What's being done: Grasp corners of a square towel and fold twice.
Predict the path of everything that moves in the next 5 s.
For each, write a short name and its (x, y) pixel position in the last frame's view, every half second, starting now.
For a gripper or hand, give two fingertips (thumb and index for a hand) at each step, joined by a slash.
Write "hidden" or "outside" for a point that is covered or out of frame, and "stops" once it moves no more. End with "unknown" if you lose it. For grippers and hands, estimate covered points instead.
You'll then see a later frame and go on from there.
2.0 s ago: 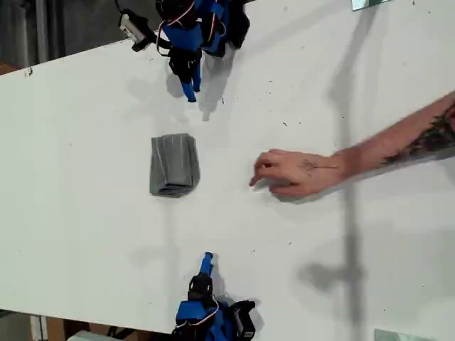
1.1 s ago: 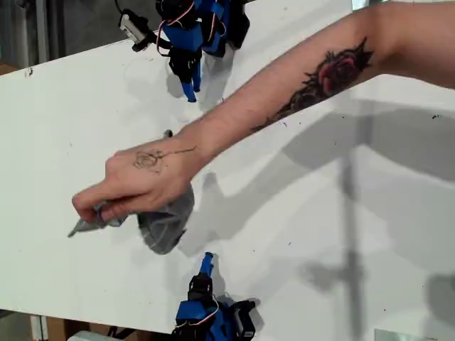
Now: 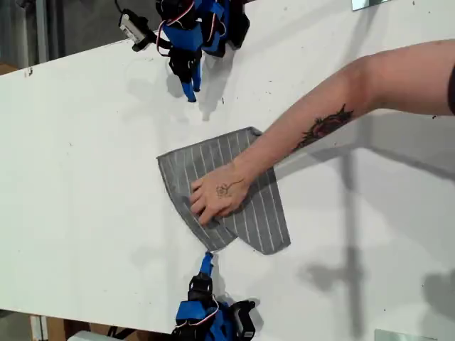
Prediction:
gray striped towel: (225, 188) (213, 188) (211, 181) (212, 173) stops
tattooed human hand: (219, 215)/(201, 222) (192, 227)/(174, 224) (232, 216)/(210, 203) outside outside outside outside outside outside outside outside
robot's left gripper: (209, 261)/(210, 255) (209, 261)/(210, 255) (209, 261)/(210, 255) (209, 261)/(210, 255) (206, 262)/(206, 256) (204, 262)/(200, 254) (215, 264)/(197, 242) (210, 261)/(204, 252) (225, 261)/(217, 251) (231, 267)/(227, 254) (240, 255)/(239, 241)
robot's right gripper: (198, 89)/(202, 81) (198, 89)/(202, 81) (198, 89)/(202, 81) (198, 89)/(202, 81) (198, 89)/(202, 81) (198, 101)/(204, 92) (204, 97)/(209, 86) (213, 113)/(212, 100) (223, 122)/(216, 107) (230, 102)/(223, 85) (245, 108)/(240, 92)

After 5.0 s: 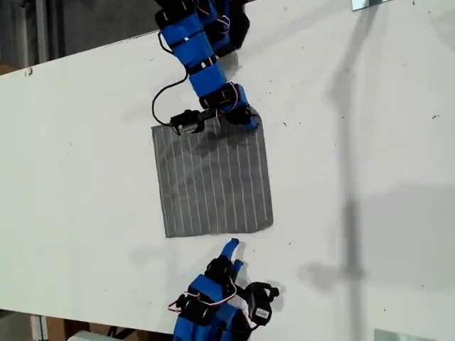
gray striped towel: (212, 173) (216, 171) (219, 169) (219, 170) (218, 170) (212, 171) (191, 172) (181, 175) (163, 178) (164, 175) (169, 172)
robot's left gripper: (240, 255)/(239, 241) (244, 255)/(245, 240) (249, 226)/(253, 210) (270, 227)/(272, 211) (276, 215)/(277, 210) (256, 219)/(257, 219) (185, 224)/(185, 224) (160, 224)/(160, 223) (136, 238)/(136, 238) (154, 228)/(154, 228) (165, 228)/(165, 227)
robot's right gripper: (245, 108)/(240, 92) (254, 113)/(254, 112) (257, 112)/(257, 111) (254, 111)/(254, 111) (252, 116)/(252, 116) (245, 117)/(245, 117) (194, 125)/(194, 125) (157, 140)/(157, 140) (131, 141)/(131, 141) (147, 130)/(147, 130) (161, 122)/(161, 122)

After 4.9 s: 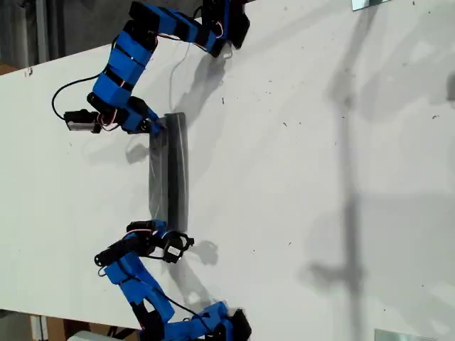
gray striped towel: (168, 173) (171, 171) (174, 172) (175, 164) (177, 153) (179, 143) (178, 153) (177, 164) (176, 173) stops
robot's left gripper: (163, 227)/(163, 226) (168, 227)/(168, 226) (166, 231)/(165, 209) (164, 240)/(162, 217) (171, 255)/(168, 232) (204, 275)/(197, 258) (211, 276)/(203, 261) (213, 276)/(204, 262) (215, 274)/(206, 260) (219, 264)/(212, 253) (217, 262)/(213, 251)
robot's right gripper: (159, 123)/(159, 123) (167, 123)/(167, 122) (165, 122)/(164, 105) (177, 109)/(175, 90) (186, 92)/(186, 91) (169, 103)/(169, 103) (160, 159)/(160, 159) (160, 177)/(158, 165) (158, 153)/(157, 134) (206, 106)/(209, 97) (211, 90)/(214, 81)

